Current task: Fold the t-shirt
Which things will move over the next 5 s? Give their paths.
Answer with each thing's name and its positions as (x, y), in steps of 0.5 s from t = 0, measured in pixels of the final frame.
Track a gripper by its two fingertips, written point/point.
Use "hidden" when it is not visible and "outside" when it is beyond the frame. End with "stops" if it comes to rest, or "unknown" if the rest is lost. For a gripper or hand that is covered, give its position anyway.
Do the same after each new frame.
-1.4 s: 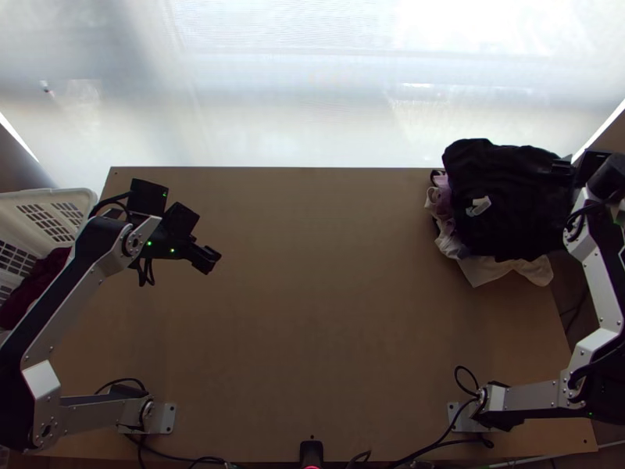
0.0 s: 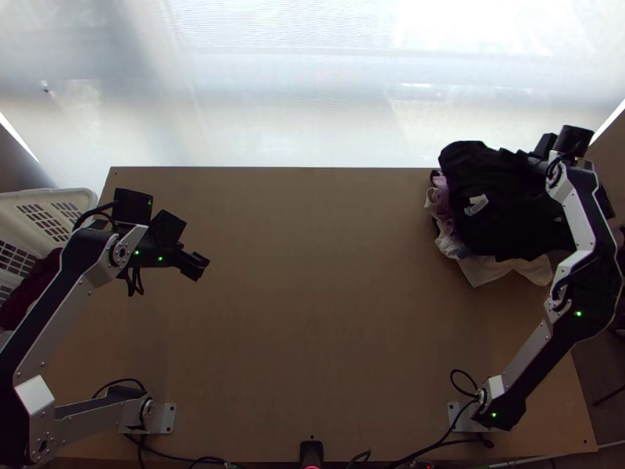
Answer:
robot's left gripper: (182, 249)/(209, 266) (183, 248)/(210, 265) (183, 248)/(211, 265) (182, 246)/(210, 263) (180, 245)/(208, 263) (180, 245)/(208, 263) (160, 222)/(196, 242) (144, 253)/(185, 273) (155, 273)/(193, 291) (175, 290)/(205, 312) (174, 294)/(204, 316)
robot's right gripper: (506, 158)/(506, 158) (497, 169)/(497, 169) (496, 183)/(497, 183) (503, 168)/(514, 171) (494, 154)/(528, 161) (517, 129)/(559, 135) (561, 178)/(620, 186) (544, 253)/(602, 266) (510, 272)/(559, 281) (475, 288)/(520, 285) (472, 290)/(516, 286)

